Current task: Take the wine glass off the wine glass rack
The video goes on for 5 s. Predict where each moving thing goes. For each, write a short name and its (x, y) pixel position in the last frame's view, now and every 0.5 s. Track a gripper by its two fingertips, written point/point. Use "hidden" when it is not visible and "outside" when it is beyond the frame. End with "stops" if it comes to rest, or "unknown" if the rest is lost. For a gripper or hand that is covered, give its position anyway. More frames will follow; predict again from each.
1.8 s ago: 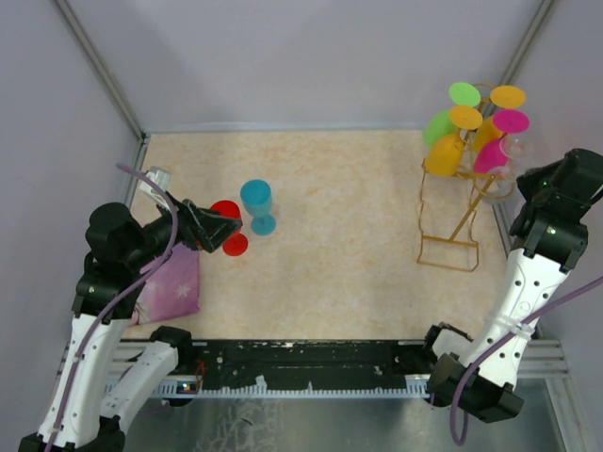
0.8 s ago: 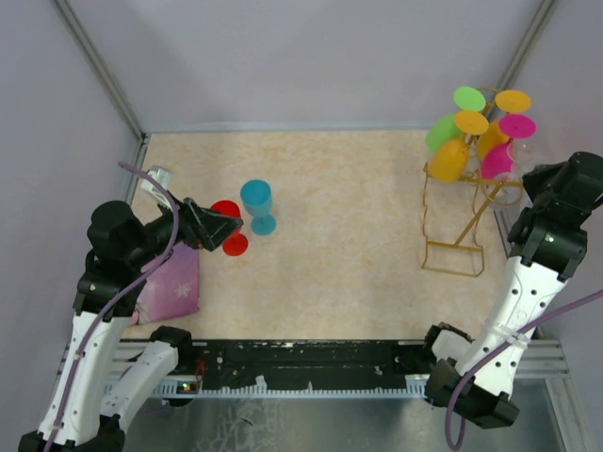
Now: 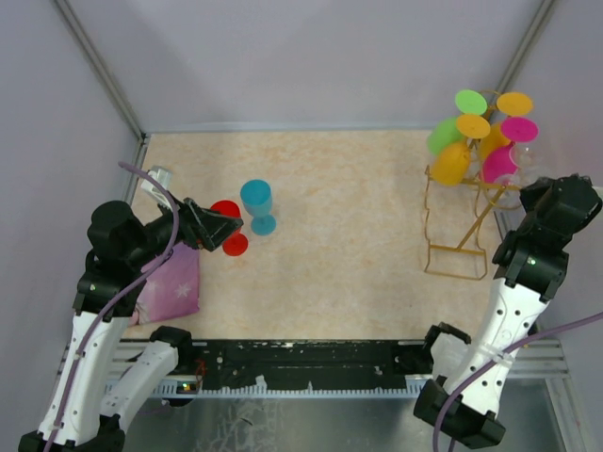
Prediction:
clear wine glass: (528, 196) (528, 195) (530, 190) (534, 174) (502, 137) (442, 129) (379, 160) (313, 195) (299, 207) (290, 212) (285, 207)
robot's left gripper: (220, 212)/(240, 219) (220, 213)/(240, 219) (220, 213)/(240, 219) (220, 213)/(240, 219) (219, 213)/(239, 220) (219, 214)/(239, 221) (229, 213)/(245, 219) (243, 216)/(250, 222) (283, 230)/(287, 237) (288, 226)/(291, 230) (288, 228)/(289, 229)
robot's right gripper: (548, 180)/(548, 181) (553, 175)/(554, 176) (556, 172)/(557, 173) (560, 157)/(561, 158) (521, 123)/(522, 123) (452, 117)/(453, 117) (386, 151)/(386, 151) (312, 190)/(312, 190) (292, 207)/(293, 206) (284, 210)/(284, 209) (284, 211)/(284, 210)

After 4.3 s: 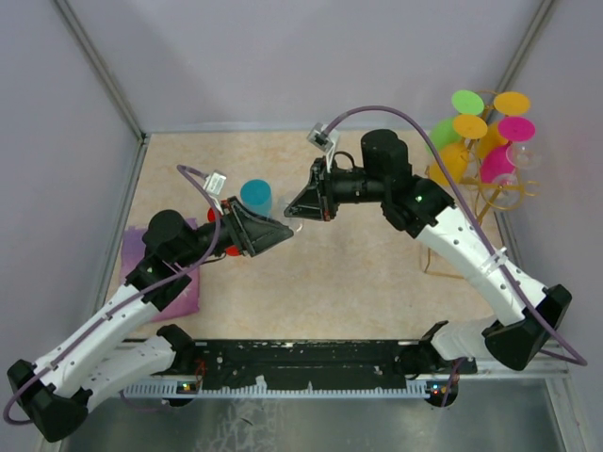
clear wine glass: (291, 214) (287, 209) (281, 209) (276, 221) (275, 241) (280, 258) (284, 263) (285, 265) (285, 254) (290, 239) (294, 223)
robot's left gripper: (287, 225)/(291, 230) (289, 228)/(290, 229) (286, 230)/(287, 231) (281, 257)/(281, 258) (272, 281)/(272, 283) (270, 309)/(269, 311) (268, 308)/(268, 310) (267, 310)/(267, 312) (263, 282)/(264, 317) (238, 241)/(259, 273) (212, 215)/(239, 216)
robot's right gripper: (285, 211)/(285, 211) (284, 210)/(284, 210) (284, 212)/(284, 211) (294, 203)/(310, 180) (294, 192)/(319, 172) (284, 220)/(293, 209) (286, 240)/(287, 234) (289, 243)/(289, 243) (286, 245)/(287, 244) (285, 235)/(286, 234) (286, 218)/(287, 217)

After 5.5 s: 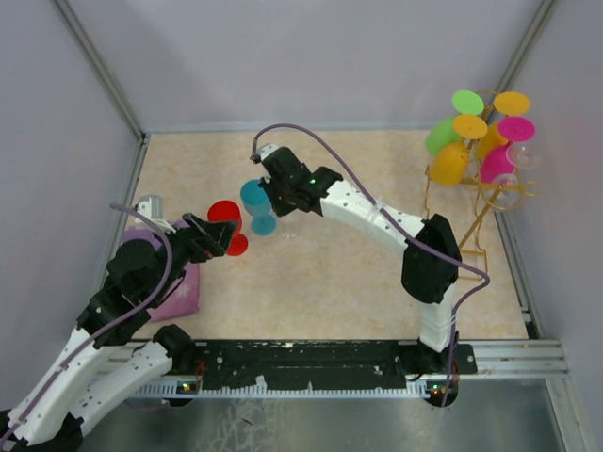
robot's left gripper: (209, 226)/(235, 221) (208, 226)/(234, 221) (210, 226)/(236, 222) (210, 226)/(237, 222) (212, 226)/(239, 223) (212, 227)/(239, 224) (216, 224)/(244, 220) (216, 222)/(245, 218) (220, 222)/(248, 219) stops
robot's right gripper: (277, 207)/(278, 206) (279, 204)/(282, 202) (279, 205)/(281, 203) (277, 206)/(281, 203) (272, 196)/(285, 187) (308, 152)/(345, 125) (327, 170)/(365, 143) (354, 184)/(390, 150) (421, 82)/(478, 83) (497, 102)/(539, 122) (522, 116)/(551, 147)

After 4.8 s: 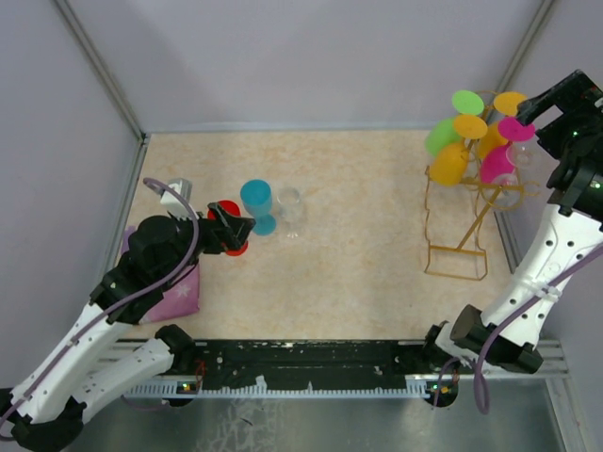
clear wine glass: (511, 177) (511, 177) (511, 177) (511, 177) (512, 179) (513, 181) (510, 184) (509, 182) (511, 179) (518, 184) (526, 182)
robot's right gripper: (524, 105)/(556, 135) (527, 129)/(550, 157) (537, 143)/(548, 161) (533, 151)/(541, 166) (531, 153)/(536, 164) (533, 155)/(535, 159) (532, 156)/(533, 160) (531, 155)/(533, 161) (531, 158)/(532, 161) (535, 158)/(535, 158) (537, 152)/(538, 152)

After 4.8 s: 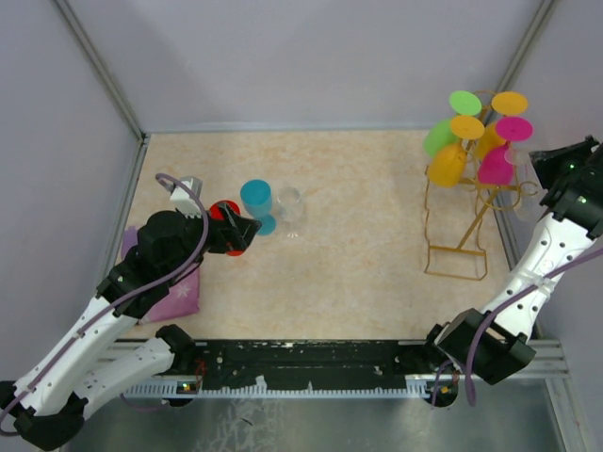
clear wine glass: (523, 186) (532, 176) (530, 181) (534, 177) (541, 174) (533, 157) (473, 126) (413, 156) (317, 196) (311, 216) (301, 229)
robot's left gripper: (229, 222)/(258, 222) (229, 222)/(258, 222) (229, 222)/(258, 221) (229, 222)/(257, 221) (219, 217)/(246, 216) (214, 216)/(240, 217) (211, 216)/(238, 217) (225, 218)/(249, 222) (237, 222)/(259, 228) (255, 226)/(274, 235) (282, 246)/(289, 251)
robot's right gripper: (535, 155)/(536, 156) (542, 145)/(542, 146) (541, 150)/(541, 150) (545, 150)/(545, 151) (561, 144)/(562, 144) (550, 136)/(551, 137) (474, 119)/(475, 119) (420, 150)/(420, 149) (318, 191)/(319, 190) (309, 219)/(309, 219) (306, 224)/(306, 224)

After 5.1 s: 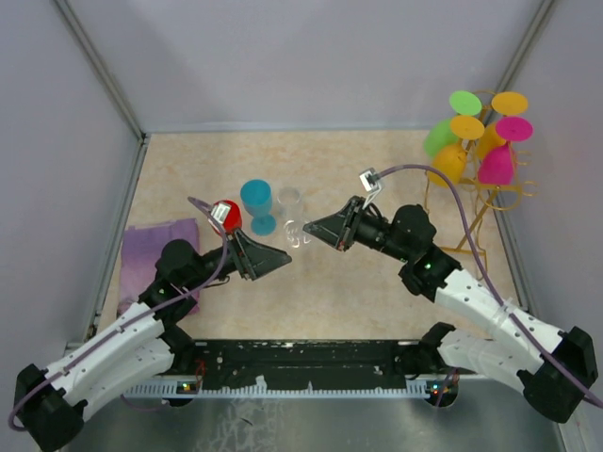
clear wine glass: (299, 232) (295, 236) (295, 240) (295, 240) (295, 240) (292, 241) (292, 250) (294, 267) (295, 274) stops
robot's left gripper: (286, 252)/(290, 256) (289, 250)/(290, 254) (289, 248)/(289, 252) (289, 247)/(290, 250) (296, 252)/(297, 253) (296, 257)/(296, 257) (279, 297)/(279, 297) (276, 313)/(276, 313) (274, 317)/(274, 317) (274, 319)/(273, 321) (264, 264)/(274, 300)
robot's right gripper: (305, 225)/(306, 224) (300, 228)/(300, 228) (300, 234)/(300, 233) (300, 234)/(300, 234) (300, 234)/(300, 234) (301, 230)/(315, 218) (322, 200)/(348, 190) (307, 240)/(313, 232) (303, 248)/(303, 242) (302, 254)/(302, 253) (305, 241)/(306, 240)

